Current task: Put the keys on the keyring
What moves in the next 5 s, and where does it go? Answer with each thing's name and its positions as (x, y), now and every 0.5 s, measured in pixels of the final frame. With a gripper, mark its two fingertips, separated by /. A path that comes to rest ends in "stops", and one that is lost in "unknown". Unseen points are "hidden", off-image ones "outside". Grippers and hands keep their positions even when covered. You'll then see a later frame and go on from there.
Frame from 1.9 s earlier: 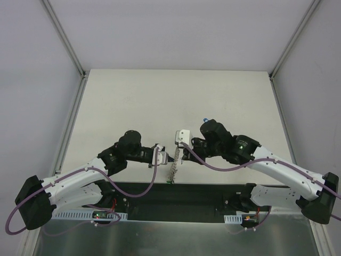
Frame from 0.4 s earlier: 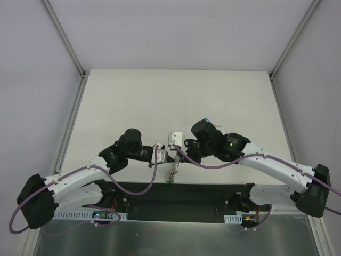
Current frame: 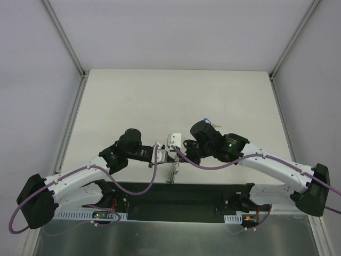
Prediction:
metal keyring disc: (175, 165) (175, 165) (175, 165) (175, 165) (175, 164) (175, 164) (158, 151) (154, 149) stops
key with blue tag: hidden hidden hidden hidden hidden hidden (203, 161) (196, 159) (192, 156) stops
key with black tag: (177, 162) (177, 162) (177, 163) (177, 166) (176, 171) (177, 173) (161, 160) (157, 157) (159, 157) (158, 158) (156, 159)
key with green tag: (170, 182) (170, 182) (170, 182) (170, 183) (171, 182) (177, 184) (159, 168) (159, 164) (161, 163) (160, 164) (156, 166)
robot's left gripper: (175, 160)/(175, 161) (176, 160)/(176, 161) (176, 160)/(176, 161) (176, 161)/(176, 162) (177, 159)/(177, 159) (176, 157)/(176, 157) (161, 145)/(161, 146) (151, 141)/(151, 142) stops
robot's right gripper: (180, 161)/(180, 161) (180, 161)/(180, 161) (180, 161)/(180, 161) (179, 161)/(179, 161) (176, 157)/(176, 157) (178, 154)/(178, 154) (205, 157)/(205, 157) (194, 153)/(194, 153) (187, 154)/(190, 150) (192, 150)/(194, 147) (188, 150)/(190, 148)

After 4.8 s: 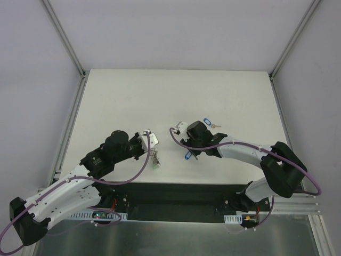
metal keyring disc: (153, 149) (153, 149) (155, 151) (160, 152) (170, 151) (171, 149) (172, 155) (172, 156) stops
key with blue tag: (190, 155) (190, 155) (190, 155) hidden (184, 148) (179, 152) (177, 153) stops
key with black tag: (156, 159) (156, 159) (158, 160) (164, 162) (173, 162) (171, 162) (169, 169) stops
key with green tag: (156, 166) (156, 166) (157, 167) (163, 168) (173, 168) (169, 168) (167, 174) stops
robot's left gripper: (151, 142)/(151, 142) (151, 142)/(151, 142) (152, 143)/(152, 143) (159, 147)/(159, 147) (171, 144)/(171, 144) (172, 144)/(172, 144) (173, 148)/(173, 149) stops
robot's right gripper: (189, 150)/(192, 147) (188, 152)/(190, 150) (189, 151)/(189, 151) (188, 141)/(188, 141) (185, 145)/(185, 145) (180, 148)/(180, 148) (178, 149)/(178, 149) (177, 151)/(177, 151) stops

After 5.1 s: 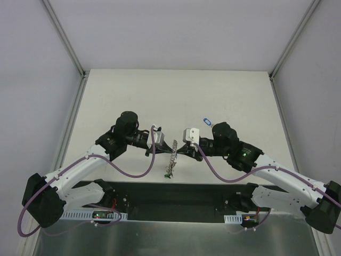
metal keyring disc: (173, 157) (173, 157) (174, 157) (174, 158) (174, 155) (176, 158) (179, 163) (180, 163) (180, 163) (180, 163) (178, 159)
key with black tag: (170, 171) (171, 170) (171, 170) (171, 171) (173, 168) (175, 170) (177, 175) (176, 175) (176, 175) (175, 174) (175, 172)
key with green tag: (168, 176) (168, 176) (169, 177) (168, 177) (171, 174) (174, 176) (176, 181) (175, 180) (174, 179) stops
robot's left gripper: (174, 151)/(173, 151) (174, 151)/(174, 152) (174, 152)/(174, 153) (175, 152)/(174, 153) (175, 147)/(175, 148) (174, 144)/(174, 145) (171, 140)/(172, 146) (175, 148)/(175, 153) (180, 152)/(179, 155) (181, 156)/(181, 156) (178, 151)/(178, 151)

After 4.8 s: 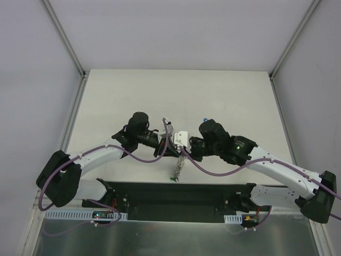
metal keyring disc: (180, 162) (177, 155) (174, 153) (174, 155) (175, 153) (174, 154) (177, 158) (178, 161) stops
key with blue tag: hidden (183, 153) (183, 150) (178, 151) (178, 152) (177, 152) (181, 157) (182, 159) (182, 160) (180, 159) (180, 162)
key with black tag: (176, 174) (175, 168) (175, 167) (177, 169) (175, 166) (173, 167) (174, 171) (174, 173) (174, 173) (175, 174) (177, 174)
key with green tag: (174, 179) (174, 173) (174, 172) (176, 173) (174, 171) (172, 172) (172, 175) (173, 177) (172, 178) (172, 179) (176, 179)
robot's left gripper: (180, 154)/(180, 155) (176, 148)/(176, 148) (175, 146)/(175, 146) (175, 147)/(175, 147) (174, 146)/(174, 146) (174, 144)/(174, 144) (174, 142)/(175, 148) (178, 147)/(177, 151) (179, 151)/(179, 154) stops
robot's right gripper: (180, 154)/(180, 154) (184, 157)/(184, 157) (182, 153)/(183, 146) (176, 150)/(178, 143) (176, 146)/(176, 146) (177, 146)/(177, 146) (180, 152)/(180, 152) (179, 153)/(179, 153) (179, 153)/(179, 153) (180, 154)/(180, 152) (181, 153)/(181, 149)

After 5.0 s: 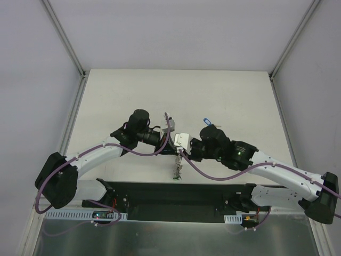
key with black tag: (177, 174) (178, 173) (176, 171) (174, 169) (174, 169) (175, 168) (176, 167) (172, 167) (173, 169) (175, 172) (175, 172)
key with green tag: (176, 179) (177, 177) (175, 176) (172, 174) (172, 173) (172, 172) (173, 171) (169, 169) (170, 172) (173, 175) (172, 176)
robot's left gripper: (180, 153)/(180, 153) (180, 152)/(180, 152) (177, 148)/(177, 148) (175, 146)/(176, 146) (174, 142)/(174, 142) (173, 140)/(173, 140) (168, 138)/(170, 141) (172, 138)/(175, 146) (180, 146)/(180, 154) (181, 152)/(181, 155) (180, 153)/(180, 153)
robot's right gripper: (181, 153)/(181, 149) (180, 152)/(180, 152) (180, 151)/(180, 151) (178, 151)/(178, 151) (176, 149)/(176, 149) (174, 147)/(174, 147) (178, 145)/(178, 145) (181, 150)/(181, 150) stops

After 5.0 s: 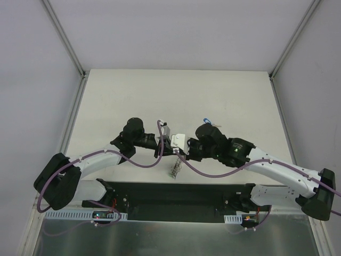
metal keyring disc: (177, 161) (176, 158) (177, 142) (177, 125) (169, 115) (176, 128) (178, 132) stops
key with blue tag: (178, 167) (176, 165) (171, 150) (165, 134) (155, 122) (180, 140) (184, 146) (186, 149) stops
key with black tag: (175, 172) (174, 170) (171, 150) (167, 130) (159, 118) (174, 142) (176, 147) stops
key with green tag: (172, 176) (173, 174) (169, 154) (164, 135) (155, 123) (160, 132) (161, 134) stops
robot's left gripper: (180, 152)/(180, 153) (179, 148)/(179, 148) (161, 125)/(170, 136) (124, 116)/(144, 120) (109, 117)/(129, 118) (108, 118)/(128, 119) (107, 118)/(127, 118) (104, 118)/(124, 116) (108, 118)/(128, 118) (115, 118)/(134, 120) (120, 120)/(139, 123)
robot's right gripper: (182, 152)/(182, 152) (182, 152)/(182, 152) (179, 144)/(179, 144) (176, 117)/(176, 117) (168, 104)/(168, 104) (183, 135)/(183, 135) (184, 140)/(184, 140) (182, 143)/(188, 140) (188, 130)/(205, 125) (197, 136)/(215, 134) (198, 135)/(216, 134)

